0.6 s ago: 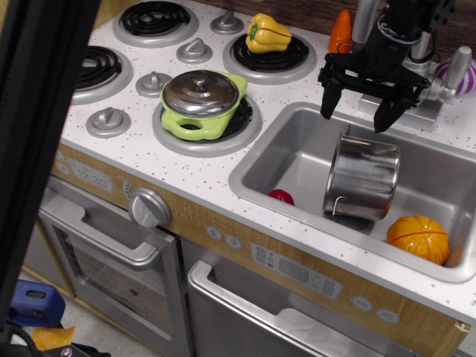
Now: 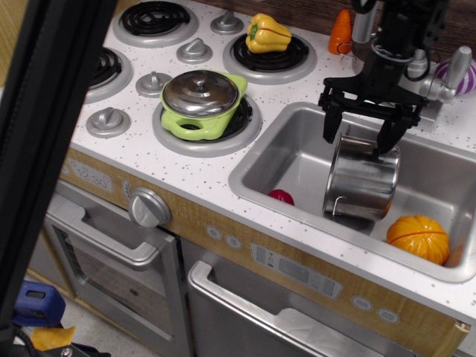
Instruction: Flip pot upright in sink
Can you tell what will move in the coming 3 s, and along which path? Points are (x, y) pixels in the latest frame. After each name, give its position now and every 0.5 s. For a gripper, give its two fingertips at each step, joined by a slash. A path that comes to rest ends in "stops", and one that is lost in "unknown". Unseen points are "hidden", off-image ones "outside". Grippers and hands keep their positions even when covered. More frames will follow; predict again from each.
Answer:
stainless steel pot: (361, 178) (364, 182) (362, 188) (360, 193) (363, 197) (366, 197) (351, 189)
black robot gripper: (329, 142)/(382, 152) (323, 158)/(375, 151) (324, 165)/(375, 149) (331, 167)/(375, 152) (345, 167)/(382, 159) (365, 166)/(395, 166) (382, 174)/(398, 176)

